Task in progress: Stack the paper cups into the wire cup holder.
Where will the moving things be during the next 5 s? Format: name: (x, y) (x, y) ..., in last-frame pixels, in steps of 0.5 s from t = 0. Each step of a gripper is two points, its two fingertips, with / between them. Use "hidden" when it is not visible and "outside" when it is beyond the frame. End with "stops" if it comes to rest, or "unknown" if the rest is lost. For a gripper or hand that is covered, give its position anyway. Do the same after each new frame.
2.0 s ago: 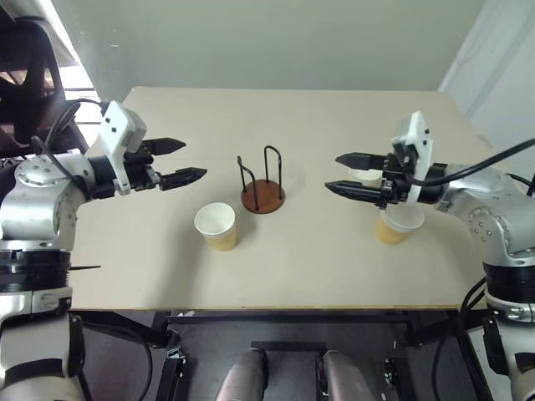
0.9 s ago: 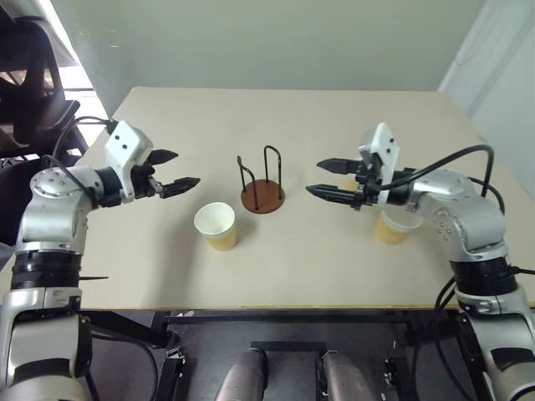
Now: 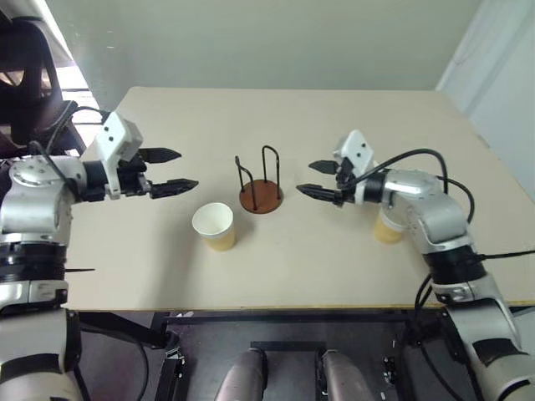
wire cup holder with wooden base: (259, 185) (259, 185) (257, 184) (257, 183) (286, 190) (295, 203) (298, 218) (304, 231) (311, 245) (313, 236) (313, 239)
left gripper: (182, 155)/(199, 182) (181, 152)/(197, 180) (181, 151)/(198, 179) (181, 151)/(199, 179) (185, 154)/(202, 180) (193, 155)/(209, 181) (210, 166)/(219, 196) (230, 182)/(231, 216) (248, 197)/(242, 236) (249, 206)/(242, 244) (251, 207)/(243, 245)
right gripper: (308, 165)/(295, 187) (292, 165)/(280, 185) (273, 166)/(262, 185) (269, 171)/(267, 176) (303, 190)/(301, 195) (313, 201)/(311, 206) (318, 215)/(315, 219) (324, 226)/(322, 232) (331, 240)/(330, 245) (332, 231)/(331, 236) (333, 236)/(332, 241)

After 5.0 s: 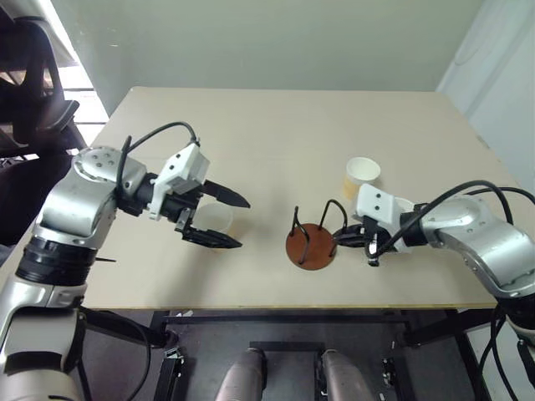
yellow and white paper cup: (360, 179) (360, 179) (360, 179) (360, 179) (360, 179) (360, 179) (358, 178) (349, 173) (349, 173) (349, 173) (346, 168)
left gripper: (251, 207)/(243, 245) (252, 208)/(244, 246) (255, 209)/(247, 246) (255, 200)/(248, 238) (247, 181)/(246, 216) (244, 169)/(245, 204) (244, 166)/(246, 200) (246, 166)/(247, 199) (251, 163)/(252, 195) (248, 162)/(249, 195) (247, 162)/(248, 195)
right gripper: (333, 236)/(332, 241) (333, 236)/(329, 256) (347, 211)/(341, 231) (366, 159)/(359, 184) (363, 152)/(358, 173) (361, 165)/(359, 185) (364, 173)/(362, 186) (367, 159)/(367, 163) (360, 162)/(360, 168) (351, 175)/(350, 182) (348, 172)/(348, 179)

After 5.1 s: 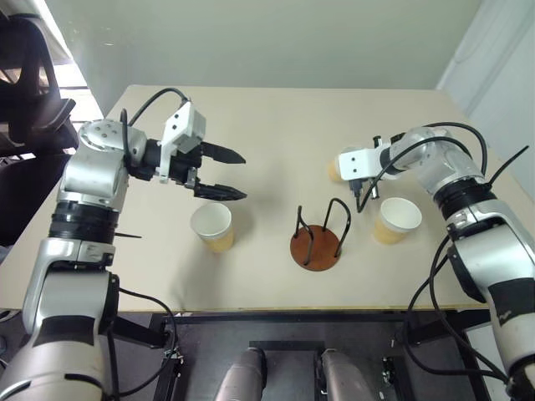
yellow and white paper cup: (345, 166) (344, 158) (344, 147) (341, 156) (336, 177) (334, 192) (326, 213) (320, 230) stops
left gripper: (247, 162)/(247, 195) (248, 163)/(248, 197) (250, 163)/(249, 198) (255, 165)/(252, 199) (258, 169)/(252, 205) (254, 174)/(244, 213) (249, 174)/(239, 213) (235, 179)/(225, 218) (198, 202)/(184, 241) (202, 211)/(185, 247) (212, 220)/(196, 251)
right gripper: (348, 171)/(348, 178) (350, 163)/(350, 171) (353, 152)/(352, 160) (353, 162)/(351, 171) (349, 185)/(347, 194) (348, 183)/(346, 195) (344, 161)/(342, 180) (349, 144)/(347, 169) (384, 151)/(383, 173) (392, 156)/(390, 181) (399, 146)/(393, 186)

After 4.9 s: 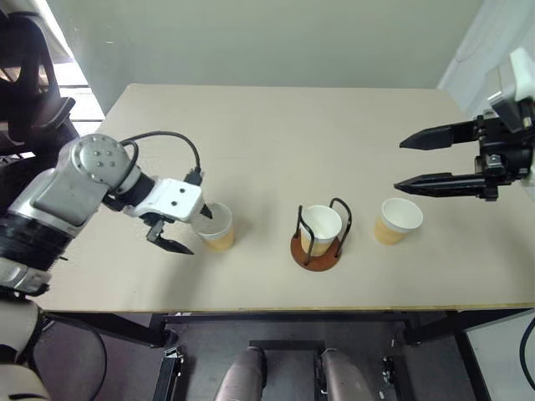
wire cup holder with wooden base: (318, 239) (318, 239) (320, 239) (324, 240) (329, 241) (333, 241) stops
yellow and white paper cup: (320, 230) (320, 230) (322, 230) (326, 231) (332, 232) (335, 231) stops
yellow and white paper cup: (214, 227) (211, 225) (227, 192) (256, 150) (311, 135) (334, 166) (339, 174) (336, 181) (337, 190) (338, 199) (341, 220)
yellow and white paper cup: (398, 221) (400, 221) (400, 221) (403, 222) (410, 225) (415, 224) (417, 225) (419, 226) (421, 226) stops
left gripper: (212, 218)/(195, 254) (209, 226)/(202, 240) (219, 200)/(222, 208) (245, 155)/(249, 166) (295, 137)/(300, 156) (318, 165)/(319, 185) (324, 175)/(324, 192) (321, 183)/(321, 199) (323, 190)/(321, 205) (324, 197)/(321, 212) (342, 196)/(310, 221)
right gripper: (399, 145)/(393, 185) (400, 149)/(394, 188) (417, 170)/(414, 209) (416, 175)/(416, 217) (420, 179)/(422, 221) (428, 182)/(433, 225) (432, 185)/(440, 229) (431, 188)/(438, 231) stops

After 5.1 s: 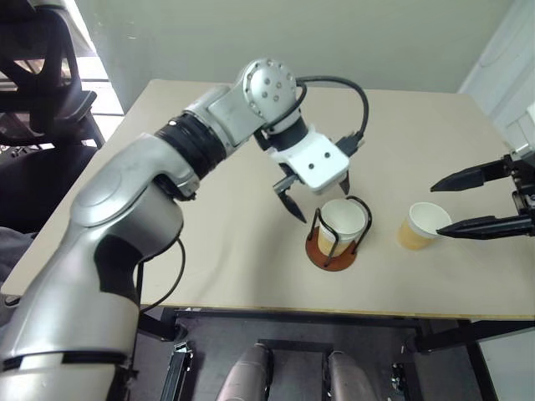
wire cup holder with wooden base: (336, 238) (334, 238) (335, 238) (333, 237) (330, 237) (328, 237) (327, 238) stops
yellow and white paper cup: (338, 231) (336, 231) (338, 231) (335, 230) (333, 230) (331, 230) (329, 231) (329, 232) (329, 232) (327, 233) (324, 233)
yellow and white paper cup: (342, 225) (339, 225) (341, 225) (339, 224) (336, 223) (333, 223) (332, 224) (332, 226) (332, 226) (329, 227) (327, 227)
yellow and white paper cup: (425, 226) (422, 226) (424, 225) (422, 226) (421, 227) (416, 214) (393, 161) (355, 179) (347, 194) (339, 205) (332, 216)
left gripper: (347, 195)/(307, 223) (325, 112)/(313, 158) (280, 129)/(273, 167) (262, 142)/(255, 178) (254, 149)/(247, 186) (247, 160)/(239, 197) (246, 179)/(234, 217) (251, 175)/(238, 212) stops
right gripper: (430, 190)/(436, 231) (433, 180)/(431, 218) (429, 204)/(433, 240) (427, 218)/(432, 247) (428, 226)/(428, 245) (426, 219)/(421, 230) (409, 168)/(400, 182) (375, 184)/(367, 200) (363, 197)/(357, 212) (348, 193)/(349, 220) (333, 190)/(340, 228)

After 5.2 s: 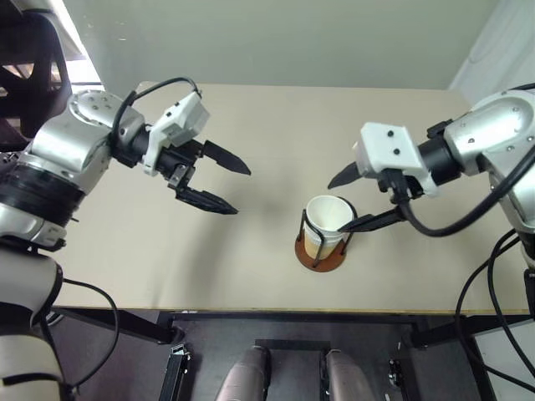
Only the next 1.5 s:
left gripper: (252, 174)/(239, 212) (241, 148)/(251, 173) (228, 134)/(252, 149) (221, 126)/(247, 140)
right gripper: (327, 188)/(337, 231) (381, 153)/(366, 171) (426, 150)/(398, 151) (439, 150)/(410, 150)

